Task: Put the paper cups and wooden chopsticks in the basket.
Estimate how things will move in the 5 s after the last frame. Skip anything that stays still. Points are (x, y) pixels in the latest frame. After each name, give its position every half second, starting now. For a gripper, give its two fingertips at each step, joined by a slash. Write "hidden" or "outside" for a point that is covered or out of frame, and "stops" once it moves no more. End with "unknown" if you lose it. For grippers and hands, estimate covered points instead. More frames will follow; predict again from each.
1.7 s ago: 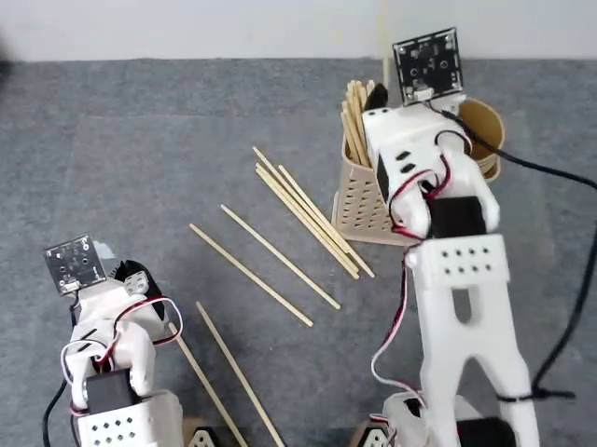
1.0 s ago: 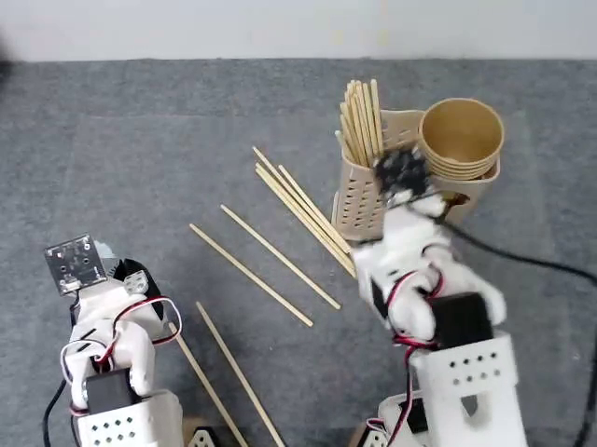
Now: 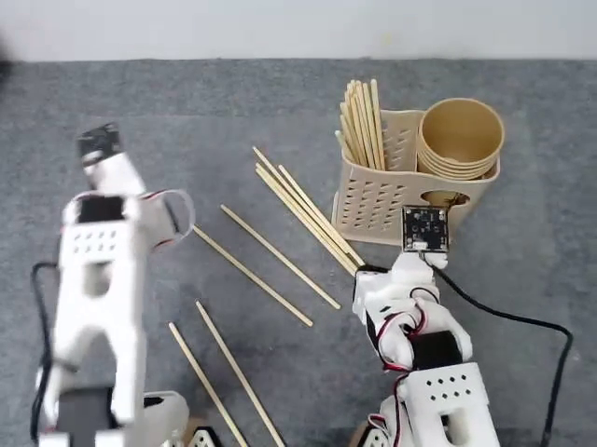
wooden chopstick: (251, 275) (251, 275) (249, 277) (231, 288) (241, 252) (251, 216) (252, 189) (217, 196) (206, 199) stops
wooden chopstick: (281, 257) (281, 257) (281, 257) (281, 257) (280, 257) (279, 257) (278, 258) (272, 265) stops
wooden chopstick: (302, 200) (302, 200) (302, 200) (302, 200) (301, 200) (300, 200) (298, 201) (293, 205) stops
wooden chopstick: (326, 221) (326, 221) (326, 221) (325, 221) (319, 220) (312, 219) (306, 219) (299, 223) stops
wooden chopstick: (308, 218) (308, 218) (308, 218) (308, 218) (306, 221) (305, 223) (303, 225) (299, 230) stops
wooden chopstick: (307, 223) (307, 223) (307, 223) (306, 224) (304, 229) (302, 234) (299, 239) (292, 243) stops
left gripper: (135, 216)/(170, 210) (183, 238)/(216, 230) (209, 246)/(231, 241) (214, 235)/(223, 234) (233, 152)/(249, 153) (251, 68)/(274, 72) (246, 9)/(276, 13) (147, 46)/(182, 40) (59, 122)/(94, 110) (55, 230)/(87, 217) (84, 282)/(112, 268)
right gripper: (361, 269)/(386, 271) (361, 270)/(386, 272) (361, 271)/(386, 273) (361, 271)/(386, 273) (361, 271)/(386, 273) (361, 271)/(386, 273) (361, 271)/(386, 273) (360, 271)/(385, 272) (338, 272)/(362, 267) (304, 262)/(328, 250) (283, 247)/(307, 232)

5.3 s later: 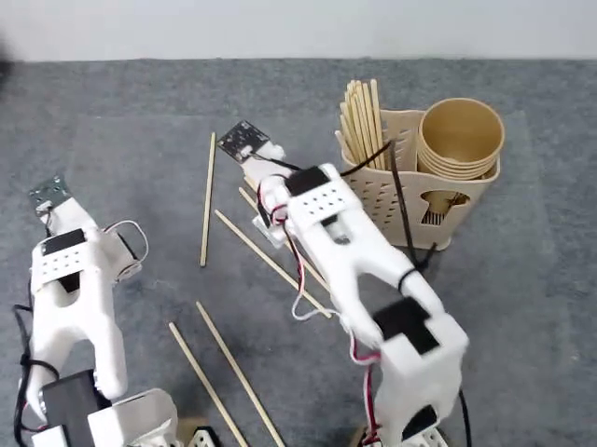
wooden chopstick: (291, 207) (292, 209) (294, 217) (287, 216) (266, 193) (235, 152) (268, 123) (344, 104) (420, 84) (410, 79) (400, 75)
wooden chopstick: (297, 224) (297, 224) (292, 224) (280, 220) (266, 203) (236, 158) (224, 155) (225, 180) (226, 206) stops
wooden chopstick: (297, 232) (297, 232) (294, 233) (292, 236) (297, 240) (299, 241) stops
wooden chopstick: (289, 244) (288, 244) (286, 246) (281, 250) (273, 256) (271, 258) stops
right gripper: (276, 238)/(299, 223) (273, 230)/(296, 214) (277, 227)/(296, 215) (275, 221)/(286, 214) (263, 204)/(271, 196) (237, 165)/(245, 158) (269, 127)/(279, 121) (339, 91)/(352, 86) (409, 54)/(424, 51) (402, 61)/(416, 59) (396, 67)/(408, 67)

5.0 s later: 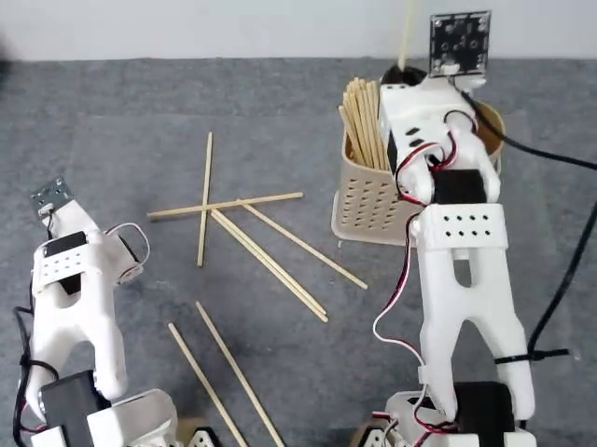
wooden chopstick: (270, 266) (270, 266) (270, 266) (271, 274) (274, 286) (277, 299) (283, 317) stops
wooden chopstick: (400, 75) (391, 101) (382, 127) (379, 137) stops
wooden chopstick: (270, 262) (270, 262) (270, 262) (272, 269) (275, 282) (278, 294) (287, 304) (304, 257) (357, 137) (393, 76) (373, 140)
right gripper: (396, 67)/(408, 67) (345, 139)/(363, 133) (294, 211)/(317, 198) (269, 250)/(293, 236) (262, 267)/(282, 255) (256, 283)/(271, 275) (273, 295)/(281, 290) (298, 259)/(307, 252) (349, 131)/(362, 125) (391, 54)/(408, 52) (385, 111)/(417, 108)

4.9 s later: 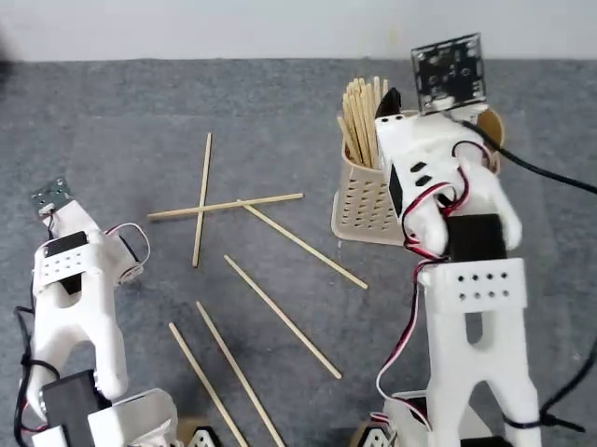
wooden chopstick: (226, 206) (226, 206) (226, 206) (226, 206) (226, 204) (214, 189) (199, 171) (227, 128) (268, 96) (314, 91) (347, 86)
left gripper: (94, 291)/(120, 276) (94, 266)/(123, 254) (104, 239)/(136, 234) (157, 201)/(187, 216) (189, 197)/(217, 216) (192, 188)/(212, 202) (190, 176)/(200, 183) (221, 132)/(231, 136) (263, 99)/(274, 101) (308, 93)/(319, 97) (342, 89)/(354, 93)
right gripper: (393, 88)/(424, 87) (356, 201)/(386, 193) (330, 290)/(358, 279) (347, 287)/(374, 281) (355, 286)/(382, 282) stops

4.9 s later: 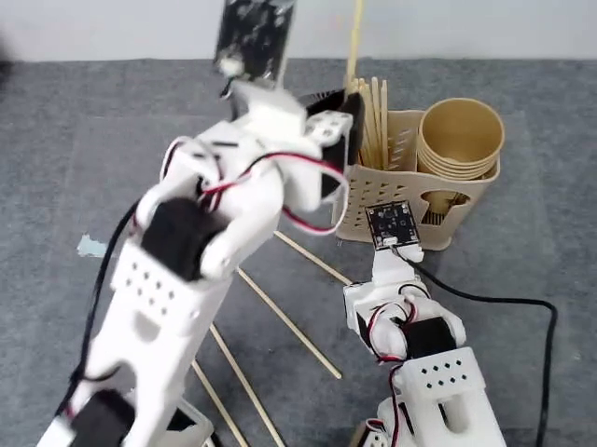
wooden chopstick: (200, 202) (200, 202) (200, 202) (200, 202) (200, 202) (200, 202) (200, 202) (200, 202) (198, 200) (195, 197) (192, 160)
wooden chopstick: (350, 87) (337, 84) (343, 82) (356, 91) (377, 140) stops
left gripper: (344, 89)/(355, 93) (334, 89)/(346, 91) (342, 87)/(354, 88) (353, 116)/(365, 116) (315, 125)/(341, 130) (168, 129)/(197, 127) (157, 183)/(186, 185) (179, 207)/(206, 220) (184, 203)/(203, 212) (188, 199)/(199, 205) (186, 163)/(196, 169)

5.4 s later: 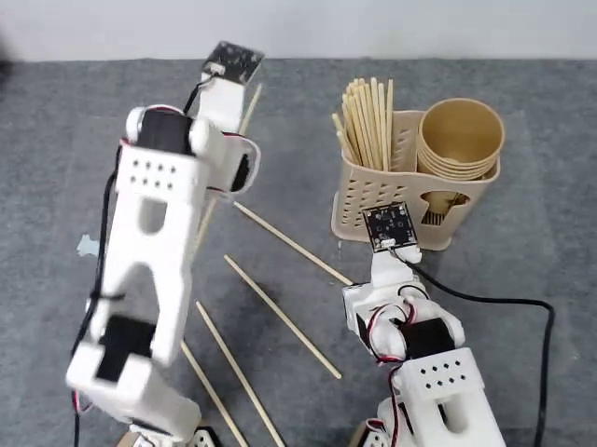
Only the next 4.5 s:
wooden chopstick: (224, 173) (306, 104) (349, 138) (330, 126) (319, 81) (330, 82) (357, 117) (371, 140) stops
left gripper: (217, 176)/(228, 180) (298, 114)/(311, 116) (336, 156)/(348, 161) (325, 130)/(336, 134) (318, 87)/(330, 88) (330, 91)/(341, 92) (331, 108)/(364, 115) (246, 129)/(293, 131) (142, 187)/(188, 179) (137, 244)/(179, 236)
right gripper: (353, 289)/(380, 284) (353, 289)/(380, 284) (353, 289)/(380, 284) (353, 289)/(380, 284) (353, 289)/(380, 284) (353, 289)/(380, 284) (353, 289)/(380, 284) (353, 289)/(380, 284) (342, 293)/(370, 286) (318, 330)/(342, 315)

